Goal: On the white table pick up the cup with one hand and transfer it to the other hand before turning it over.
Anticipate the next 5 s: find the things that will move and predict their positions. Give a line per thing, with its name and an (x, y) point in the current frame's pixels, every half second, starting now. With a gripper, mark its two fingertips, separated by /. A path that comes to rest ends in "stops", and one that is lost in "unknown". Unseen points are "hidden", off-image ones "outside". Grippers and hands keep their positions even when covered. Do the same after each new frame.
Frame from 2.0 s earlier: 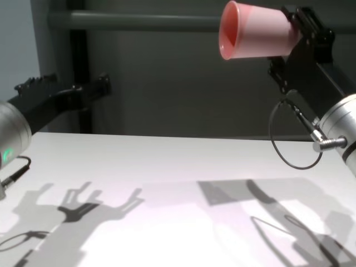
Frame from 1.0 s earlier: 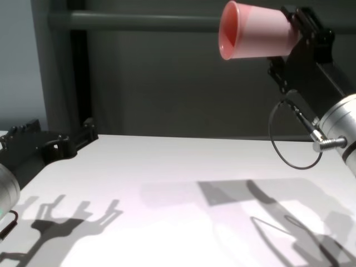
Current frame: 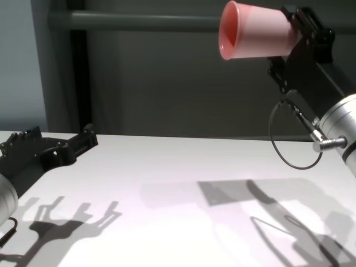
pink plastic cup: (258, 31) (258, 31) (253, 31) (240, 32) (220, 46) (206, 74) (197, 103) (194, 124) (194, 142) (188, 155) (183, 166)
robot's right gripper: (286, 11)/(270, 47) (286, 10)/(270, 47) (279, 5)/(265, 42) outside/(255, 35) (235, 10)/(241, 40) (212, 38)/(227, 59) (196, 70)/(217, 81) (187, 98)/(209, 102) (182, 116)/(203, 115) (174, 131)/(194, 127) (170, 142)/(189, 136)

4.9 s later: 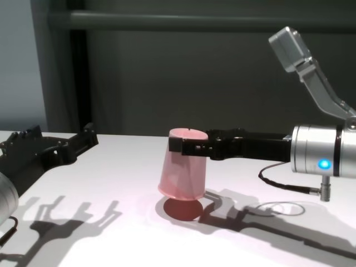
pink plastic cup: (184, 165) (181, 170) (180, 176) (183, 186) (184, 189) stops
robot's right gripper: (170, 140)/(189, 135) (168, 146)/(187, 141) (167, 152)/(187, 147) (167, 155)/(191, 148) (166, 141)/(194, 135) (170, 117)/(201, 112) (186, 99)/(220, 97) (215, 94)/(250, 94) (246, 94)/(283, 96) (263, 97)/(303, 100) (270, 106)/(312, 110)

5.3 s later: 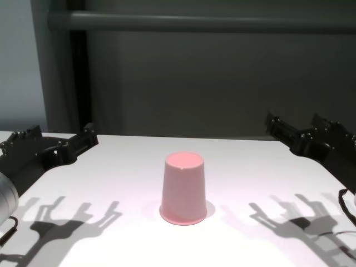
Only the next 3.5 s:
robot's right gripper: (273, 112)/(316, 115) (277, 118)/(322, 121) (279, 120)/(325, 123) stops

